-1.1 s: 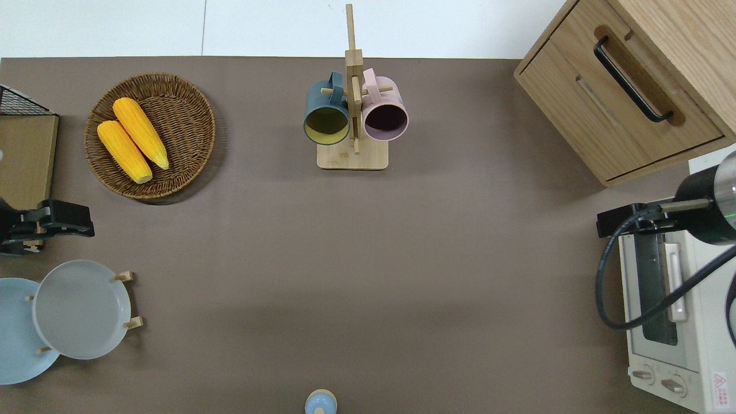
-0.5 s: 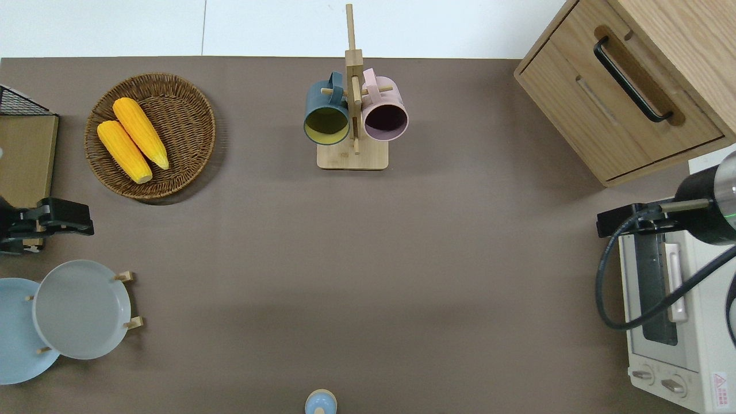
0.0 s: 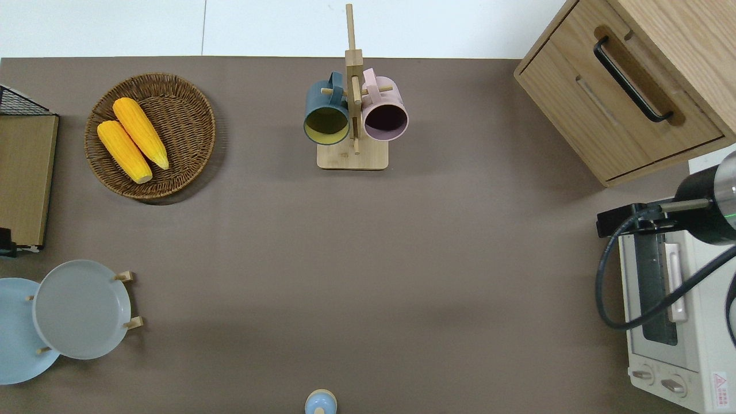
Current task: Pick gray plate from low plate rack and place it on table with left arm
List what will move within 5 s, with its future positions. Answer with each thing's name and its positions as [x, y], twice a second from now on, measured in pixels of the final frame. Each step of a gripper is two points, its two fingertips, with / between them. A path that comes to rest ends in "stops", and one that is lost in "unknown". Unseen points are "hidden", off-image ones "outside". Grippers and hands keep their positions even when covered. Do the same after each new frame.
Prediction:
gray plate: [82, 309] [82, 309] [82, 309] [82, 309] [83, 309] [84, 308] [65, 312] [40, 319] [53, 311] [131, 284] [186, 268]
left gripper: [15, 250]/[7, 250] [20, 293]/[11, 292] [52, 305]/[34, 304] [66, 307]/[43, 307] [66, 307]/[48, 308] [66, 307]/[53, 308] [43, 310]/[34, 312] [12, 318]/[3, 319] [21, 316]/[14, 316] [104, 285]/[94, 284] [163, 267]/[155, 267]

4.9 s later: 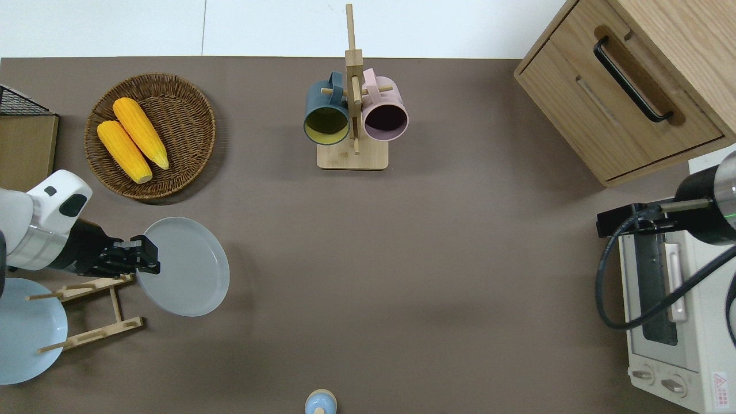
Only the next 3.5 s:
gray plate: [183, 267] [207, 276] [214, 276] [217, 273] stops
left gripper: [159, 266]/[151, 266] [184, 275]/[175, 274] [193, 278]/[183, 277] [199, 276]/[183, 280] [198, 270]/[158, 282] [151, 248]/[122, 251] [105, 229]/[85, 230] [86, 225]/[69, 227]

